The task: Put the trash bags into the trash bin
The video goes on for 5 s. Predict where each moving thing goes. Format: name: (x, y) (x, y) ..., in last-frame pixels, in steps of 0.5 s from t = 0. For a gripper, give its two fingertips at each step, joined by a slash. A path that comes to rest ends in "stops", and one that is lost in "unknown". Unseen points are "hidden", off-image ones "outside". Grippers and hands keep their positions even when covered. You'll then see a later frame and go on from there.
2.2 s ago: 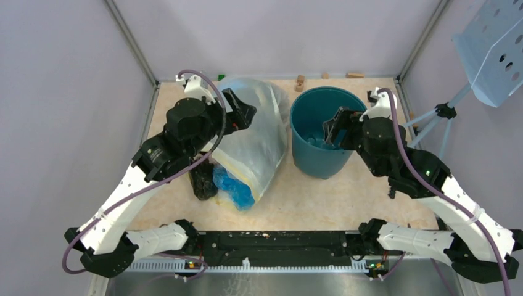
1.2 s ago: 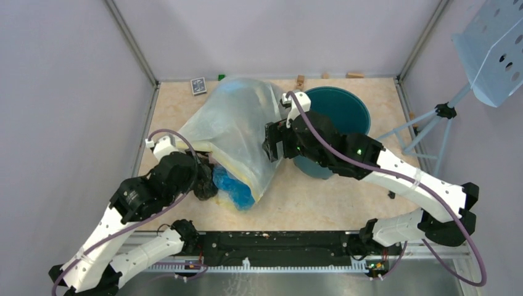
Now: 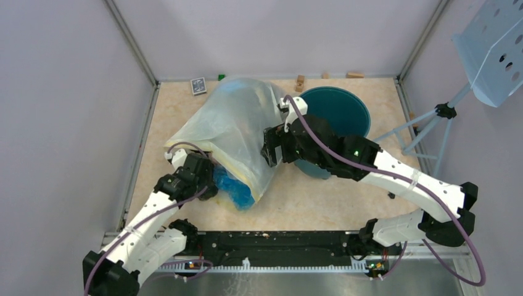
black trash bag: (203, 177) (200, 176) (190, 171) (188, 171) (199, 171) (215, 171) (234, 172) (250, 164) (255, 158) (256, 155) (260, 162)
large translucent plastic bag: (239, 133) (236, 136) (235, 137) (228, 118) (223, 104) (220, 97) (220, 93) stops
blue trash bag: (234, 188) (234, 189) (236, 192) (221, 169) (205, 148) (196, 136) (191, 131) stops
teal trash bin: (328, 130) (328, 130) (328, 130) (328, 130) (328, 130) (328, 130) (328, 130) (328, 130) (323, 119) (314, 104) (308, 100)
robot's left gripper: (198, 190)/(210, 182) (204, 187)/(204, 187) (185, 171)/(185, 171) (187, 169)/(187, 169) (194, 163)/(194, 163) (206, 160)/(206, 160) (237, 176)/(237, 176) (251, 162)/(251, 162) (257, 155)/(257, 155) (255, 151)/(255, 151) (252, 169)/(267, 168)
robot's right gripper: (261, 151)/(284, 141) (255, 166)/(276, 156) (254, 181)/(275, 170) (243, 167)/(264, 160) (206, 124)/(224, 121) (208, 122)/(231, 112) (262, 168)/(283, 158) (319, 189)/(342, 190) (328, 168)/(354, 168) (297, 141)/(320, 134) (278, 164)/(298, 156)

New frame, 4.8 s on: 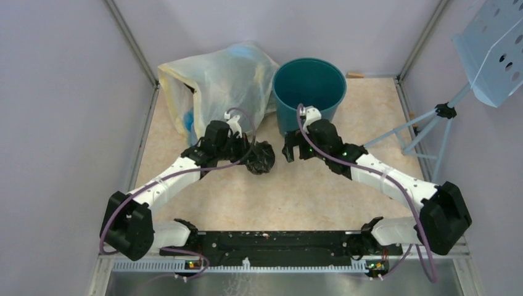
black trash bag: (260, 158) (261, 169) (261, 171) (261, 170) (269, 170) (269, 172) (269, 171) (267, 171) (269, 166) (273, 174) (276, 180)
robot's left gripper: (259, 159)/(259, 159) (246, 159)/(254, 159) (234, 160)/(240, 159) (231, 163)/(238, 161) (236, 167)/(252, 169) (234, 170)/(250, 174) (242, 168)/(253, 165) (246, 172)/(253, 168) (246, 160)/(246, 160) (234, 176)/(234, 176) (228, 184)/(228, 184)
robot's right gripper: (283, 150)/(304, 143) (274, 174)/(292, 168) (255, 164)/(270, 161) (264, 165)/(264, 165) (269, 162)/(270, 161) (270, 161)/(270, 161) (272, 163)/(272, 162) (272, 161)/(272, 160) (283, 161)/(283, 161) (315, 172)/(315, 172) (335, 175)/(336, 175)

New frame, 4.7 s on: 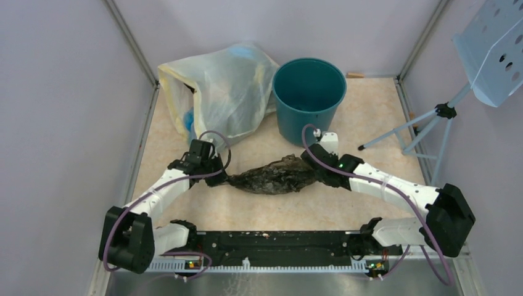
black trash bag: (275, 177) (278, 181) (283, 182) (282, 184) (281, 185) (279, 183) (285, 174) (293, 163) (295, 161) (294, 162) (299, 157)
robot's left gripper: (231, 182)/(231, 182) (228, 184)/(228, 184) (243, 176)/(243, 176) (243, 177)/(243, 177) (243, 178)/(243, 178) (241, 179)/(241, 179) (235, 178)/(238, 176) (228, 175)/(244, 169) (262, 153)/(273, 165) (279, 165)/(282, 172) (287, 179)/(287, 180)
robot's right gripper: (324, 171)/(325, 171) (338, 174)/(339, 174) (309, 170)/(322, 172) (310, 169)/(332, 175) (301, 187)/(319, 193) (305, 190)/(306, 191) (313, 165)/(313, 165) (314, 137)/(314, 137) (305, 142)/(305, 142) (300, 143)/(301, 143) (304, 136)/(305, 136)

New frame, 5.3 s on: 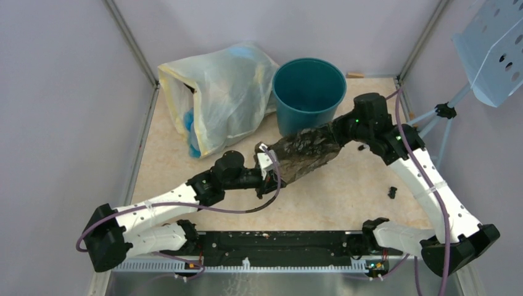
black trash bag: (302, 153) (314, 166) (318, 169) (317, 167) (318, 167) (324, 170) (320, 176) (300, 181) (288, 178) (278, 176) (280, 172)
robot's left gripper: (286, 185)/(286, 185) (281, 182)/(281, 182) (282, 165)/(286, 187) (292, 167)/(290, 193) (294, 180)/(292, 188) (299, 184)/(299, 184) (285, 159)/(285, 159) (262, 140)/(262, 140) (265, 147)/(265, 147) (257, 148)/(257, 148) (247, 146)/(247, 146)
robot's right gripper: (319, 127)/(319, 127) (340, 140)/(340, 140) (337, 147)/(337, 148) (334, 140)/(335, 141) (334, 139)/(334, 140) (350, 134)/(350, 135) (348, 154)/(349, 154) (332, 161)/(350, 169) (304, 168)/(323, 164) (282, 185)/(305, 177) (305, 171)/(305, 171)

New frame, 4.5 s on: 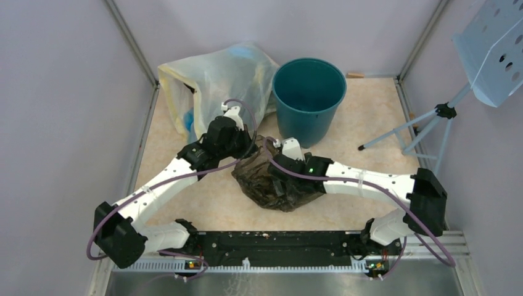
black trash bag: (278, 176) (280, 172) (281, 167) (277, 176) (273, 178) (280, 166) (281, 159) (281, 156) (282, 163) (289, 161) (296, 159)
robot's left gripper: (257, 148)/(257, 148) (247, 146)/(247, 146) (239, 138)/(243, 139) (250, 147)/(251, 148) (279, 171)/(279, 171) (288, 179)/(288, 179) (293, 171)/(293, 171) (284, 179)/(284, 179) (287, 163)/(287, 163) (292, 142)/(292, 142) (286, 137)/(286, 137)
robot's right gripper: (282, 185)/(306, 177) (305, 170)/(305, 170) (305, 145)/(306, 145) (292, 156)/(293, 156) (285, 155)/(285, 155) (276, 143)/(277, 143) (276, 128)/(277, 128) (298, 109)/(298, 109) (289, 133)/(290, 133) (288, 134)/(288, 134) (284, 131)/(284, 131)

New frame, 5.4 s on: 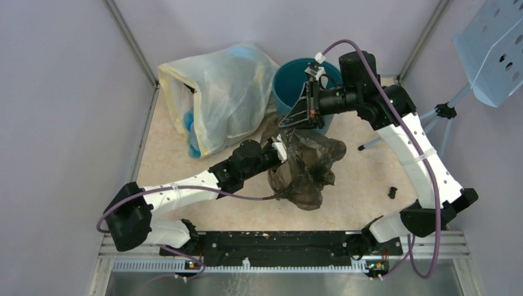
black trash bag: (303, 164) (315, 155) (304, 143) (295, 152) (296, 164) (297, 169) (297, 171) (292, 169) (294, 162) (289, 165) (286, 172)
robot's left gripper: (292, 148)/(292, 148) (304, 145)/(304, 145) (291, 170)/(291, 170) (284, 178)/(284, 178) (276, 153)/(286, 168) (252, 165)/(268, 165) (259, 175)/(269, 174) (255, 168)/(255, 168) (268, 160)/(268, 160) stops
robot's right gripper: (279, 126)/(279, 126) (283, 127)/(283, 127) (283, 110)/(283, 110) (294, 110)/(294, 110) (305, 125)/(306, 125) (309, 132)/(309, 132) (310, 134)/(310, 135) (330, 149)/(333, 150) (328, 139)/(344, 139) (307, 137)/(327, 133) (325, 138)/(330, 137)

